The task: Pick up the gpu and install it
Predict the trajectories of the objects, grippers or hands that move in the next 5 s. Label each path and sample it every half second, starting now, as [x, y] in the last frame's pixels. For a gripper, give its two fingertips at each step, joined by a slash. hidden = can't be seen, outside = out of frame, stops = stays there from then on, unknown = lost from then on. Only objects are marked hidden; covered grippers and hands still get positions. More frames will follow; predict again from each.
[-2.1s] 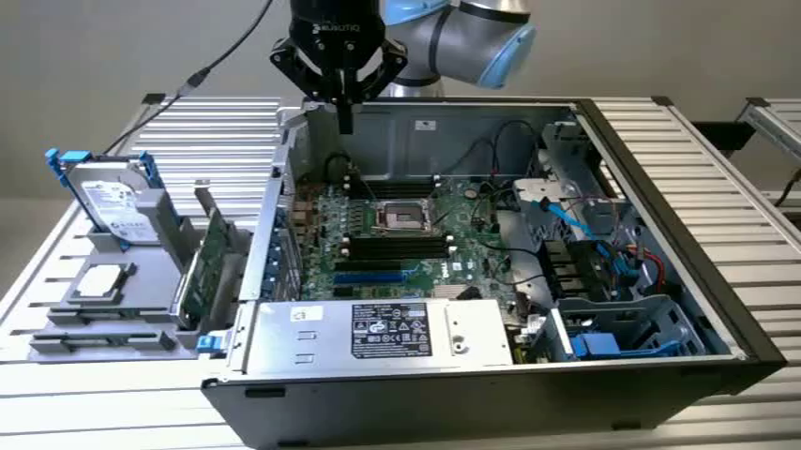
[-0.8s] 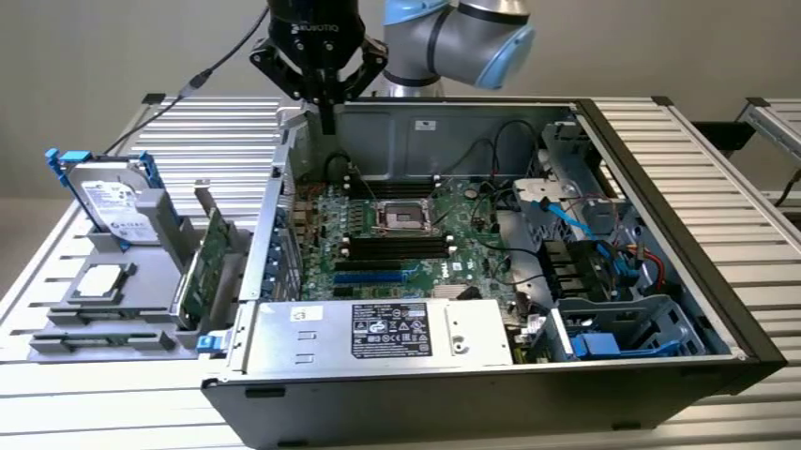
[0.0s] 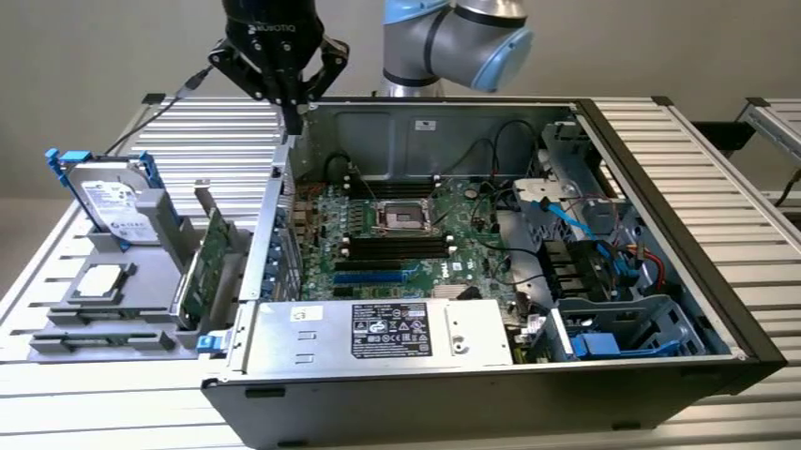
gripper: [295, 130]/[294, 130] [274, 130]/[273, 130] [252, 132]/[252, 132] [231, 134]/[230, 134] [209, 140]/[208, 140] [197, 153]/[196, 153] [179, 165]/[178, 165] stops

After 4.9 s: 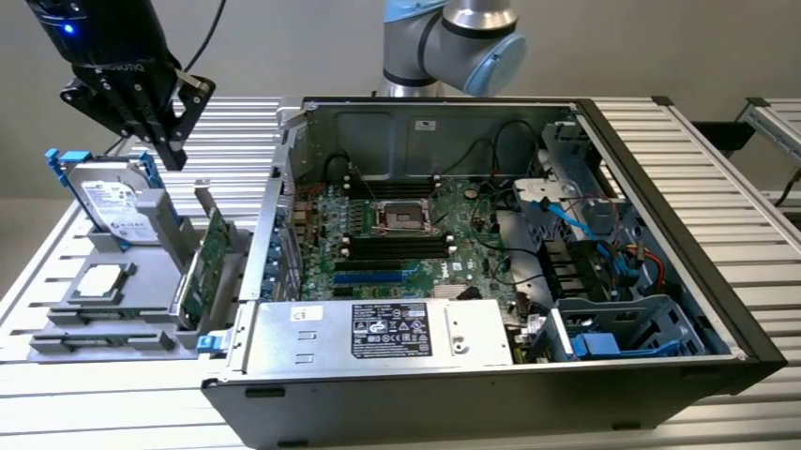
gripper: [177, 165]/[177, 165] [174, 165]/[173, 165] [180, 167]/[160, 167] [185, 176]/[153, 175] [185, 189]/[153, 188] [188, 200]/[151, 200] [191, 211]/[151, 210] [192, 221]/[153, 220] [195, 228]/[155, 228] [197, 234]/[159, 233] [200, 239]/[162, 239]

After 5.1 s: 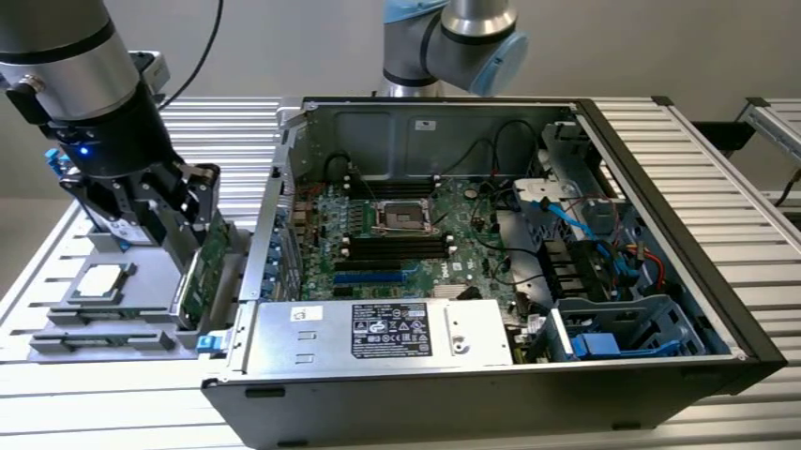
gripper: [200, 240]/[162, 240] [202, 245]/[164, 246] [202, 250]/[165, 251] [204, 254]/[167, 256] [206, 259]/[170, 260] [210, 262]/[175, 264] stops

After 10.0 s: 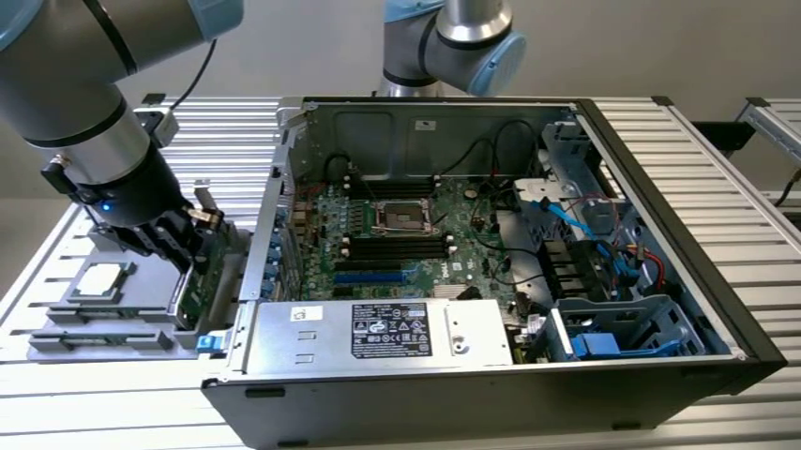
green graphics card: [203, 267] [201, 266] [199, 262] [195, 255] [192, 248] [188, 242] [184, 231] [179, 218] [175, 206] [171, 197] [169, 190]
gripper: [204, 269]/[190, 269] [204, 267]/[190, 267] [202, 263]/[188, 264] [200, 258]/[186, 259] [197, 252]/[182, 252] [192, 242]/[177, 242] [187, 228]/[171, 229] [183, 215]/[166, 216] [179, 201]/[162, 202] [176, 190]/[159, 191] [172, 184]/[154, 185]

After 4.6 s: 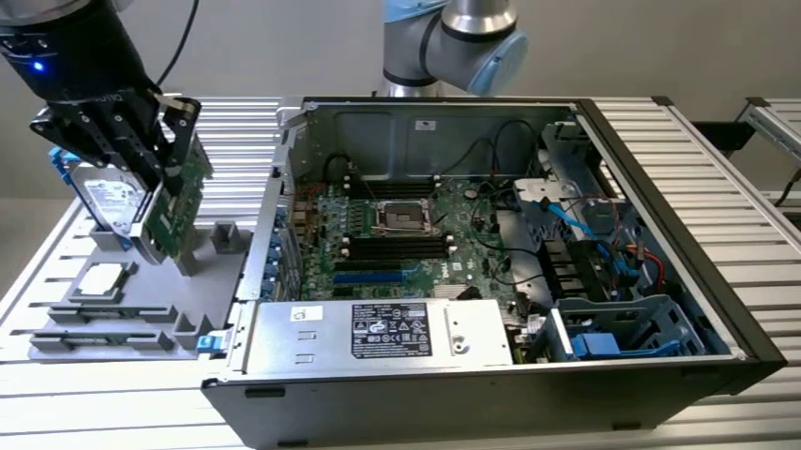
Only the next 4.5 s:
green graphics card: [170, 195] [168, 188] [166, 181] [170, 176] [180, 172] [197, 170] [216, 167] [237, 165] [258, 163] [280, 162]
gripper: [175, 189]/[158, 190] [172, 182]/[153, 183] [171, 173]/[152, 173] [175, 162]/[155, 163] [188, 155]/[168, 156] [206, 151]/[186, 151] [225, 147]/[206, 147] [247, 144]/[227, 144] [270, 141]/[250, 141] [294, 138]/[274, 138]

